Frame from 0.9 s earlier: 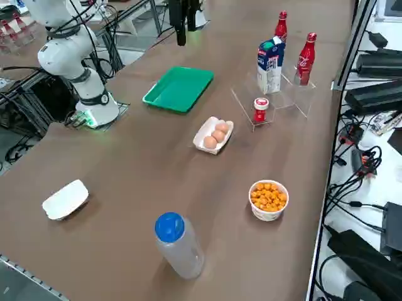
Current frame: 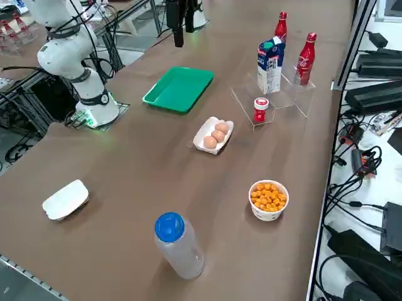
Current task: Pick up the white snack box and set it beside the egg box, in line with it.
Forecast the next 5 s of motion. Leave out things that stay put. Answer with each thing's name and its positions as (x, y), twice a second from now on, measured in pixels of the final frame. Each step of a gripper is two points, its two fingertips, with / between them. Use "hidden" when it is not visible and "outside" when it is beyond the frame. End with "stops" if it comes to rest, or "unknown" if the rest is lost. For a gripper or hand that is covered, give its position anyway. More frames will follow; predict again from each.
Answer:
white paper snack box: (65, 200) (65, 200) (65, 200) (65, 200) (65, 200) (65, 200) (66, 200) (76, 195) (112, 176) (148, 157) (163, 164)
gripper: (178, 46)/(190, 33) (124, 67)/(144, 52) (88, 131)/(113, 117) (76, 174)/(100, 160) (79, 189)/(100, 174) (75, 199)/(95, 185) (83, 196)/(90, 190) (83, 187)/(84, 187) (96, 166)/(96, 165) (160, 143)/(160, 143) (195, 153)/(195, 152)

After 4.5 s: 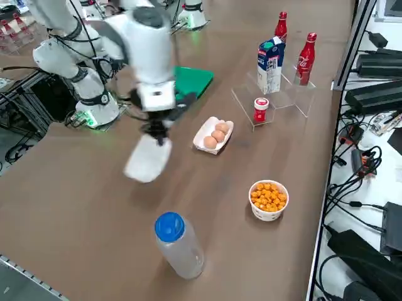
white paper snack box: (148, 157) (163, 164) (177, 171) (188, 176) stops
gripper: (160, 143)/(160, 143) (195, 153)/(195, 152) (195, 164)/(195, 163) (200, 164)/(201, 164) (200, 167)/(201, 165) (199, 168)/(209, 157) (203, 129)/(217, 116) (196, 65)/(213, 49) (193, 31)/(204, 17) (197, 35)/(207, 23) (187, 37)/(200, 23)

